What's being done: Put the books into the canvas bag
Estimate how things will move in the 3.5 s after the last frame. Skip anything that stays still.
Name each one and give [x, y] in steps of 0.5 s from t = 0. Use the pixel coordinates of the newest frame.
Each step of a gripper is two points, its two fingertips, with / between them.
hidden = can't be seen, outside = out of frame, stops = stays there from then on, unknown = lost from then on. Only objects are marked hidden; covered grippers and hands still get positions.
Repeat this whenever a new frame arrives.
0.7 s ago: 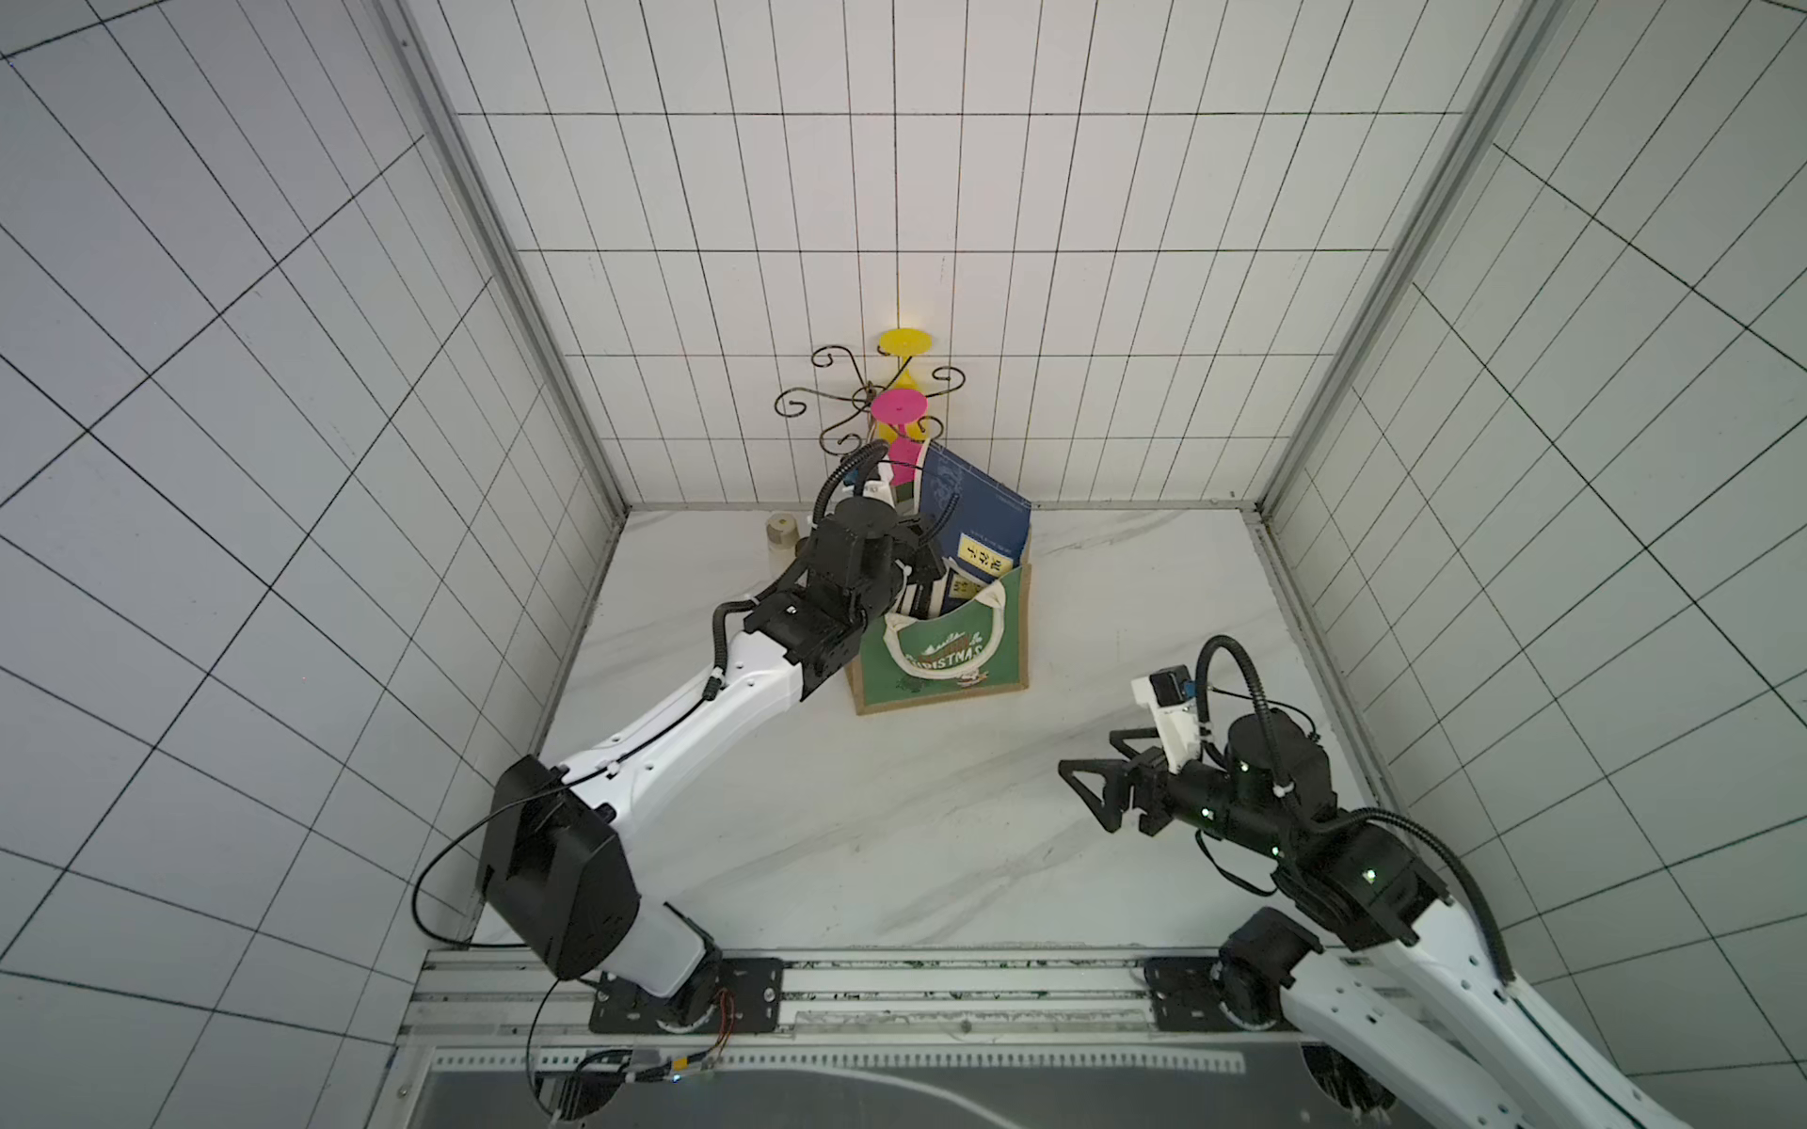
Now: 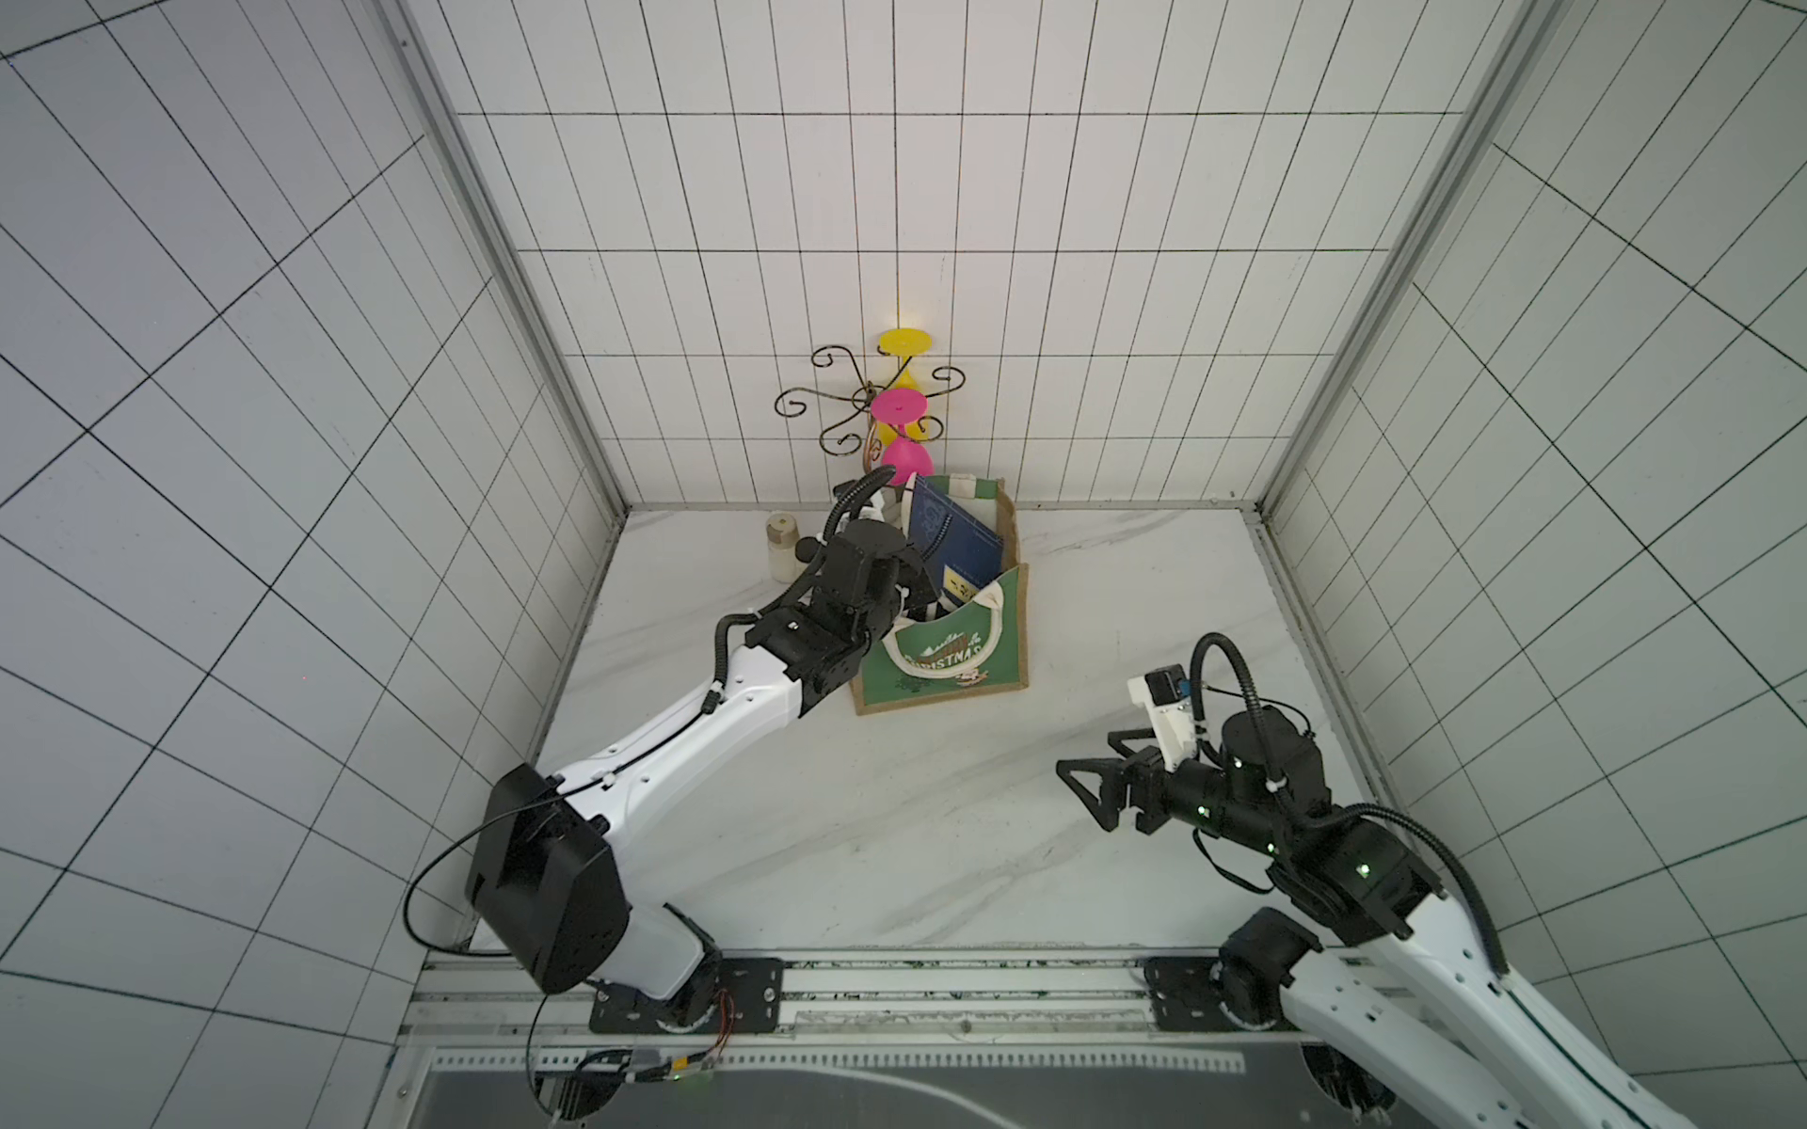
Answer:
dark blue book: [954, 548] [952, 580] stops
robot's left gripper: [916, 551]/[920, 550] [928, 535]/[980, 529] [647, 587]/[711, 542] [659, 694]/[726, 663] [647, 681]/[714, 648] [643, 669]/[711, 640] [676, 650]/[744, 634] [677, 651]/[746, 636]
robot's right gripper: [1058, 766]/[1107, 740] [1053, 752]/[1109, 731] [1071, 717]/[1141, 710] [1127, 657]/[1204, 664] [1173, 649]/[1250, 665] stops

